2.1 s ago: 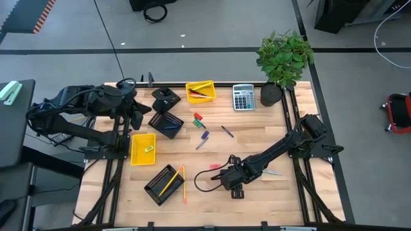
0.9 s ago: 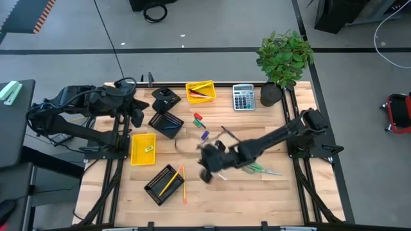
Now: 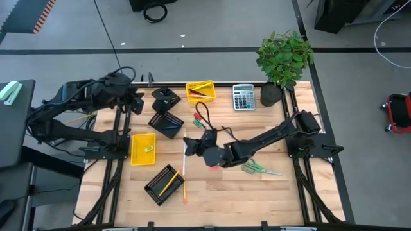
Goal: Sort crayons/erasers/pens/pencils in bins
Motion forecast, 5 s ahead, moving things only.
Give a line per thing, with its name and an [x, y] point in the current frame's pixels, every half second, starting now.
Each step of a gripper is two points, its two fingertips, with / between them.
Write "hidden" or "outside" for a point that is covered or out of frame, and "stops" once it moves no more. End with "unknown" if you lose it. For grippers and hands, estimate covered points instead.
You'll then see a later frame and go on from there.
white pencil: [184, 155] [162, 157] [165, 173] [170, 168] [170, 171] [169, 170] [163, 173] stops
robot's left gripper: [138, 89]/[144, 94] [134, 87]/[142, 94] [135, 83]/[142, 92] [136, 86]/[143, 94] [136, 87]/[143, 94] [134, 89]/[141, 96] [133, 90]/[139, 97] [133, 91]/[139, 97] [128, 97]/[133, 104] [124, 101]/[130, 106] [128, 107]/[133, 111]
robot's right gripper: [185, 138]/[186, 138] [162, 141]/[163, 141] [167, 154]/[169, 155] [174, 150]/[175, 151] [173, 154]/[174, 154] [171, 154]/[174, 154] [170, 159]/[172, 159] [168, 170]/[170, 170] [161, 164]/[166, 162] [176, 145]/[181, 143] [187, 128]/[192, 125]

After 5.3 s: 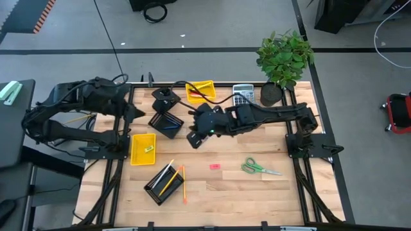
yellow pencil with pink eraser cap: [184, 185] [184, 185] [184, 185] [184, 185] [184, 185] hidden hidden [184, 185] [187, 183] [193, 180] [213, 172]
robot's left gripper: [142, 112]/[146, 114] [175, 120]/[177, 123] [191, 148]/[194, 152] [184, 183]/[184, 188] [177, 185]/[174, 192] [186, 185]/[180, 193] [187, 187]/[179, 191] [191, 188]/[184, 190] [193, 186]/[186, 189] [196, 180]/[195, 180] [216, 177]/[215, 177]
robot's right gripper: [191, 127]/[195, 122] [229, 109]/[234, 104] [238, 130]/[242, 125] [256, 175]/[259, 170] [258, 173]/[261, 166] [249, 157]/[251, 150] [247, 154]/[250, 148] [245, 154]/[249, 151] [244, 157]/[248, 153] [251, 170]/[255, 166] [262, 189]/[265, 185]

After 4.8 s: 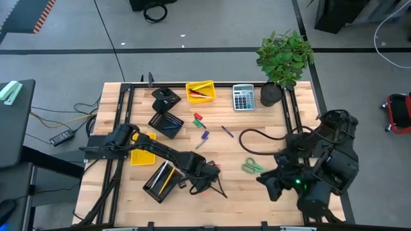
yellow pencil with pink eraser cap: [196, 178] [237, 164] [244, 145] [248, 135] stops
dark blue crayon: [227, 132] [227, 132] hidden hidden hidden hidden hidden [232, 119] hidden hidden hidden
robot's left gripper: [202, 179]/[200, 180] [231, 161]/[231, 161] [237, 146]/[237, 147] [236, 135]/[235, 140] [215, 129]/[215, 130] [195, 116]/[195, 117] [189, 113]/[189, 114] [205, 99]/[205, 101] [244, 115]/[243, 119] [247, 127]/[247, 130] [252, 130]/[252, 134]
robot's right gripper: [257, 179]/[261, 175] [272, 198]/[274, 194] [285, 196]/[286, 189] [276, 181]/[277, 175] [248, 149]/[253, 145] [235, 137]/[240, 134] [244, 138]/[248, 134] [249, 133]/[253, 130] [266, 138]/[269, 135] stops

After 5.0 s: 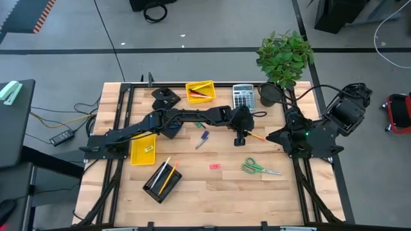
yellow pencil with pink eraser cap: [249, 133] [250, 132] [250, 129] [250, 129] [249, 133] [248, 141] [245, 146] [235, 147] [225, 148] [221, 143] [221, 141]
robot's left gripper: [252, 130]/[252, 134] [249, 133]/[249, 137] [259, 125]/[259, 130] [251, 123]/[251, 129] [247, 135]/[248, 142] [246, 145]/[247, 147] [243, 149]/[244, 151] [235, 148]/[235, 148] [222, 149]/[222, 149] [222, 142]/[222, 142] [222, 131]/[223, 136]

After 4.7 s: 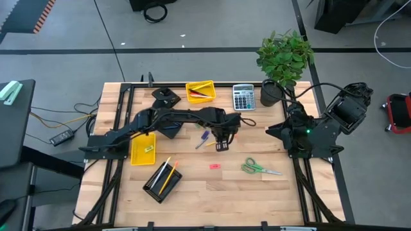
robot's left gripper: [224, 137]/[224, 138] [222, 133]/[223, 140] [220, 136]/[221, 142] [220, 141]/[221, 142] [221, 139]/[221, 139] [220, 137]/[220, 137] [241, 129]/[242, 132] [236, 133]/[237, 139] [234, 127]/[235, 133] [235, 132]/[236, 138] [235, 134]/[236, 139]
robot's right gripper: [266, 132]/[269, 129] [266, 133]/[269, 130] [267, 133]/[269, 130] [266, 133]/[269, 131] [270, 130]/[272, 127] [281, 121]/[282, 117] [280, 126]/[281, 122] [274, 125]/[276, 121] [271, 118]/[273, 115] stops

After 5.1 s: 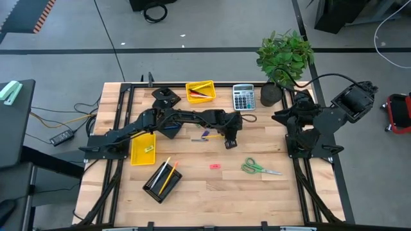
yellow pencil with pink eraser cap: [218, 135] [218, 135] [218, 136] [217, 137] [214, 137] [209, 145] [193, 163] [177, 170] [168, 172] [164, 174] [163, 176]
robot's left gripper: [234, 133]/[235, 138] [231, 131]/[232, 135] [231, 137]/[232, 140] [232, 137]/[232, 138] [230, 132]/[230, 133] [226, 131]/[227, 131] [214, 150]/[215, 151] [192, 152]/[193, 152] [182, 161]/[183, 161] [178, 161]/[179, 162] [172, 157]/[175, 159]

